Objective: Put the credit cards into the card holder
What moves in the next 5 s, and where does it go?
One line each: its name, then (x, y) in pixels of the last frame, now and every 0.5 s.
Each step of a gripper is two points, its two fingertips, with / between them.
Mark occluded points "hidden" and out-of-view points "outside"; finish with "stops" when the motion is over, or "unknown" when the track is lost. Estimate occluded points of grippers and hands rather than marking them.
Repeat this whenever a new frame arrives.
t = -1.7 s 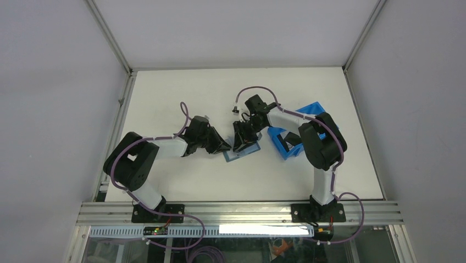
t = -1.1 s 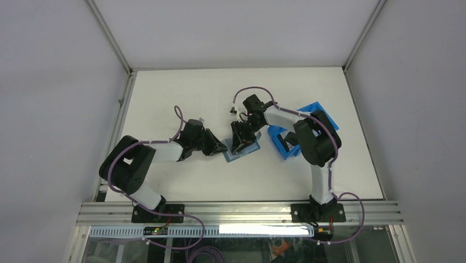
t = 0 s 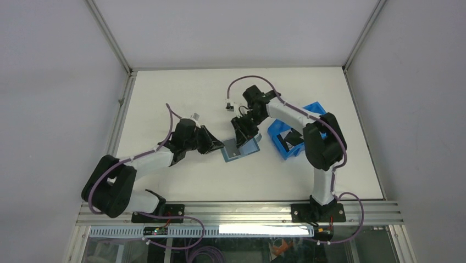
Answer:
blue plastic bin: (302, 131) (302, 131) (302, 131) (292, 130) (284, 129) (291, 138) (296, 141) stops
silver-white credit card: hidden (307, 131) (307, 131) (299, 128) (293, 126) hidden hidden hidden hidden hidden hidden
robot's left gripper: (221, 145)/(223, 144) (201, 130)/(212, 123) (223, 148)/(230, 142) (237, 149)/(243, 144) (238, 148)/(245, 143) (243, 149)/(250, 145) (253, 159)/(262, 158) (255, 159)/(264, 158) (263, 162)/(271, 161) stops
robot's right gripper: (238, 147)/(241, 145) (289, 115)/(295, 113) (297, 131)/(304, 128) (279, 131)/(283, 127) (266, 134)/(269, 130) (295, 157)/(298, 152) (294, 159)/(294, 145) (294, 158)/(291, 142) (293, 158)/(291, 142) (293, 156)/(290, 141) (292, 151)/(291, 144)

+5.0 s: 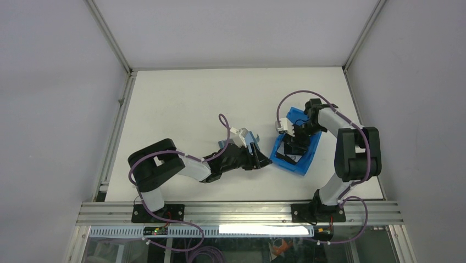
robot's left gripper: (263, 161)/(271, 160) (263, 162)/(271, 161) (267, 160)/(276, 160) (270, 162)/(280, 162) (271, 162)/(281, 161) (272, 161)/(282, 160) (271, 161)/(282, 160) (271, 159)/(281, 158) (262, 155)/(275, 155) (265, 148)/(274, 157) (279, 146)/(285, 156)
robot's right gripper: (292, 151)/(291, 143) (291, 152)/(291, 146) (292, 152)/(296, 143) (295, 152)/(302, 142) (295, 152)/(301, 145) (295, 156)/(298, 152) (293, 156)/(295, 154) (295, 158)/(295, 158) (300, 143)/(300, 143) (304, 137)/(304, 137) (295, 141)/(295, 141)

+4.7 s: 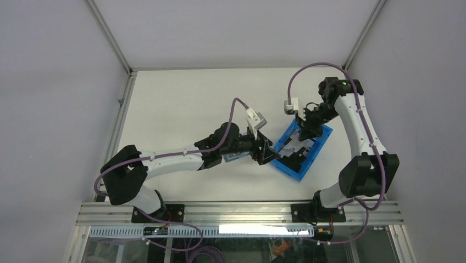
silver-white credit card: (295, 144) (292, 146) (291, 149) (290, 145) (290, 138) (292, 134) (297, 133) (300, 136) (300, 143) (291, 142) (293, 141)
robot's left gripper: (272, 143)/(280, 154) (279, 148)/(285, 157) (290, 150)/(290, 150) (285, 147)/(285, 148) (289, 136)/(289, 136) (295, 130)/(295, 131) (287, 134)/(290, 135) (270, 144)/(276, 145) (271, 150)/(278, 150) (271, 152)/(278, 152) (273, 150)/(282, 152)
robot's right gripper: (300, 139)/(300, 139) (294, 142)/(294, 142) (292, 143)/(292, 143) (295, 142)/(299, 131) (290, 124)/(296, 123) (287, 124)/(288, 124) (290, 122)/(290, 122) (299, 139)/(299, 139) stops

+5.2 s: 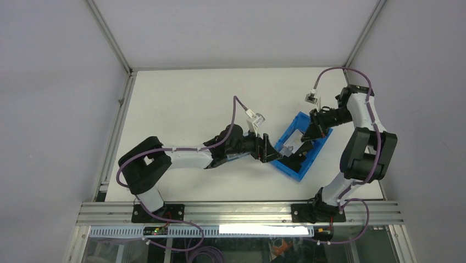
silver-white credit card: (294, 141) (294, 142) (294, 142) (293, 142) (283, 142) (265, 139) (259, 133) (265, 139) stops
robot's left gripper: (273, 148)/(282, 155) (284, 138)/(289, 148) (291, 137)/(293, 143) (294, 140)/(294, 141) (290, 136)/(290, 137) (261, 129)/(261, 129) (252, 125)/(253, 125) (259, 127)/(259, 127) (257, 126)/(257, 126) (258, 129)/(258, 129) (253, 130)/(253, 129)
robot's right gripper: (302, 140)/(302, 140) (299, 140)/(299, 140) (298, 143)/(298, 143) (299, 146)/(299, 143) (301, 147)/(301, 139) (286, 138)/(290, 130) (265, 127)/(268, 125) (260, 129)/(261, 129) stops

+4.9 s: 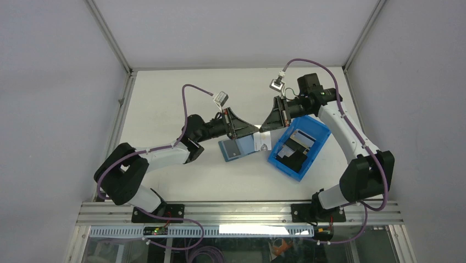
silver-white credit card: (262, 139) (262, 141) (252, 143) (247, 142) (245, 145) (244, 145) (245, 139) (245, 138) (245, 141) (243, 144) (243, 145)
robot's left gripper: (258, 128)/(258, 128) (220, 134)/(227, 133) (201, 156)/(212, 148) (207, 163)/(216, 157) (216, 159)/(225, 152) (218, 158)/(226, 151) (221, 157)/(226, 153) stops
robot's right gripper: (259, 130)/(259, 130) (259, 133)/(259, 133) (248, 136)/(248, 136) (245, 135)/(245, 135) (243, 137)/(243, 137) (243, 138)/(243, 138) (246, 131)/(246, 131) (244, 131)/(244, 131) (245, 135)/(245, 135) (243, 138)/(243, 138) (243, 140)/(243, 140)

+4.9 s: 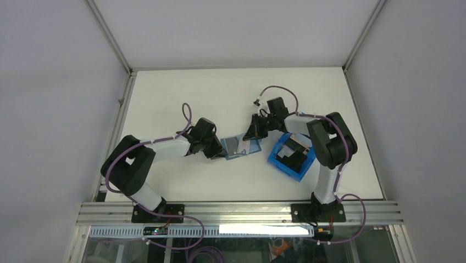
robot's left gripper: (223, 155)/(226, 154) (224, 156)/(227, 154) (224, 155)/(226, 154) (224, 155)/(226, 154) (224, 155)/(226, 154) (224, 155)/(226, 154) (224, 155)/(226, 154) (224, 155)/(226, 154) (224, 155)/(227, 154) (216, 151)/(221, 148) (242, 147)/(245, 147)

